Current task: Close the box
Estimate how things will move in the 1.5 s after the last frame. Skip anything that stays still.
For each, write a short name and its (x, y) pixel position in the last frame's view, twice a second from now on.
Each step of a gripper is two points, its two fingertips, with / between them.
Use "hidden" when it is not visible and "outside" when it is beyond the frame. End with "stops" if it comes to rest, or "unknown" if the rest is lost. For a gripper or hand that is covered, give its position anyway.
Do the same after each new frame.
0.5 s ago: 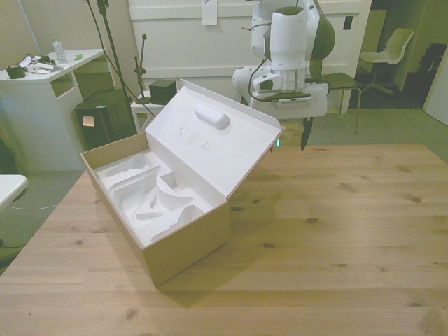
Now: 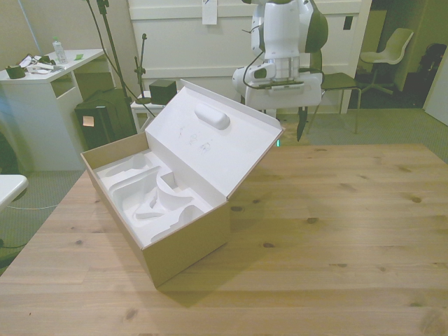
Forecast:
cardboard box with hinged lid: (179, 179) (176, 176) (165, 182) (159, 195)
robot gripper: (267, 144)/(298, 141) (214, 112)/(247, 106) (158, 102)/(182, 98) (170, 106)/(195, 102)

